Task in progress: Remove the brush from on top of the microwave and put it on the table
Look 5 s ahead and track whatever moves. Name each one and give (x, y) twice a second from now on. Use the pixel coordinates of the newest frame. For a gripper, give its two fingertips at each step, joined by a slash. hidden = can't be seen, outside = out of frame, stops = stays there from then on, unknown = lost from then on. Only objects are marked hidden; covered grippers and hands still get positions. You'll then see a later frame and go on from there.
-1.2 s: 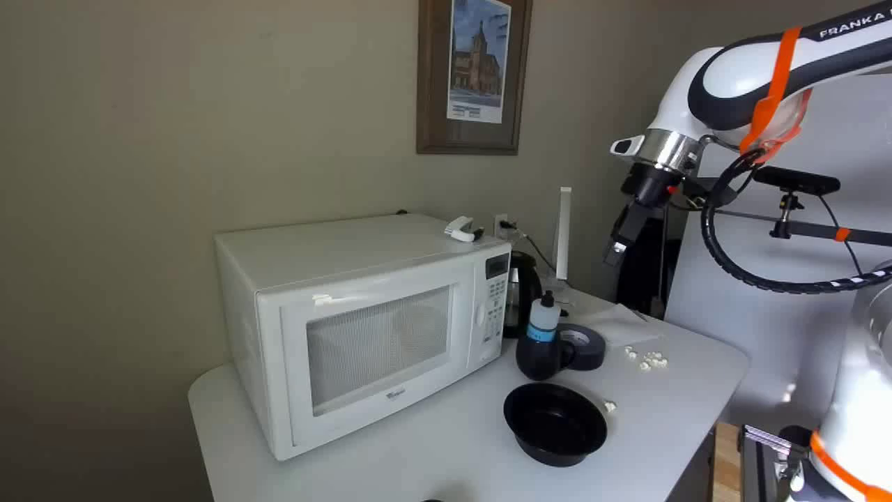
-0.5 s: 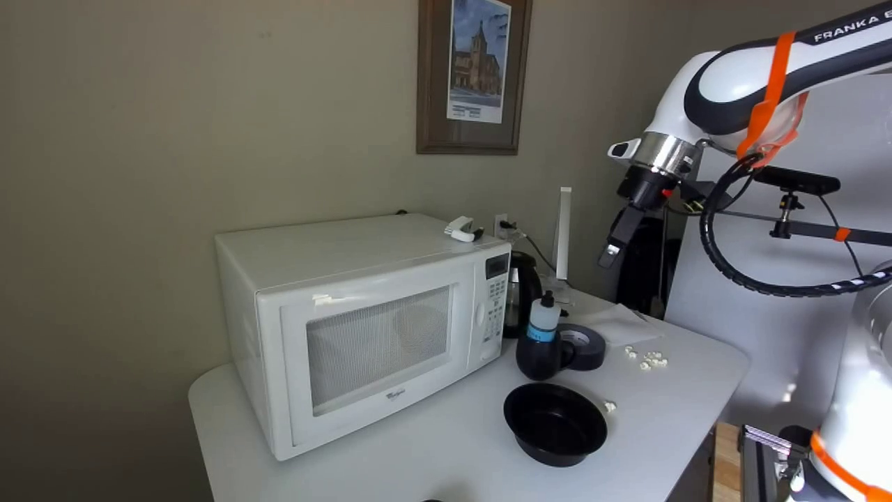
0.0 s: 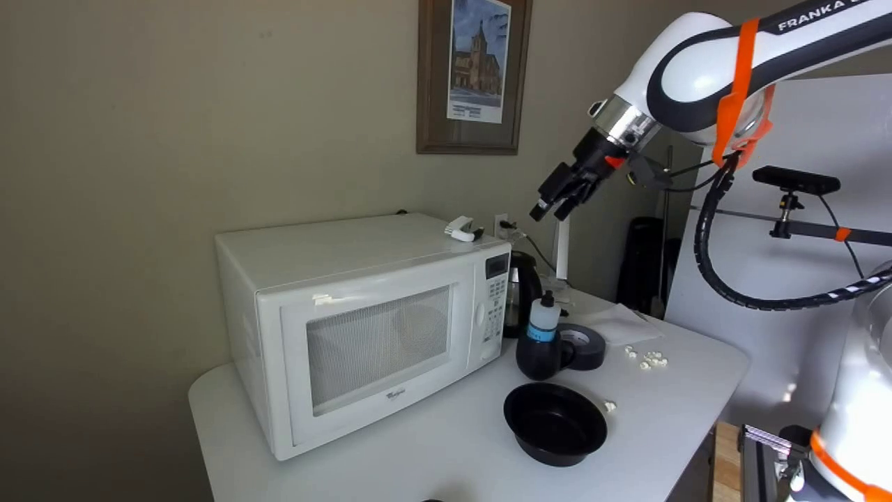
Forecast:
white scrub brush: (463, 230) (463, 230) (463, 230) (463, 230) (463, 230) (463, 230) (463, 230) (457, 226) (480, 214) (531, 222) (577, 256)
gripper: (556, 219)/(533, 220) (532, 196)/(500, 195) (536, 193)/(502, 191) (536, 204)/(500, 198) (534, 211)/(496, 203) (510, 231)/(475, 221) (485, 237)/(466, 231) (475, 234)/(469, 232) (497, 215)/(490, 213) (550, 217)/(543, 217) (595, 255)/(588, 256)

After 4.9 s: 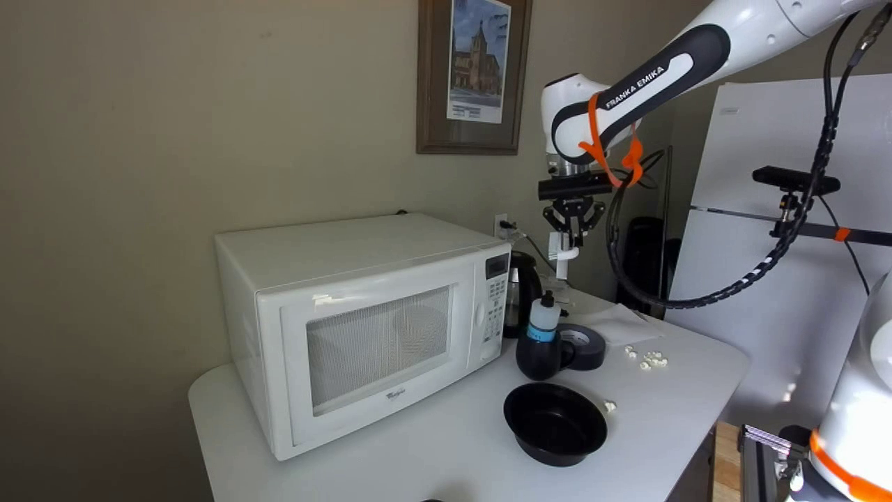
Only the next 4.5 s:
white scrub brush: (563, 247) (614, 280) (631, 296) (645, 314) (659, 341) (671, 365) (672, 373) (681, 383) (670, 386) (668, 386)
gripper: (582, 244)/(574, 245) (635, 275)/(628, 276) (669, 303)/(661, 304) (669, 303)/(661, 304) (680, 331)/(672, 334) (690, 357)/(683, 361) (688, 358)/(682, 363) (688, 345)/(672, 359) (671, 328)/(643, 348) (655, 318)/(621, 335)

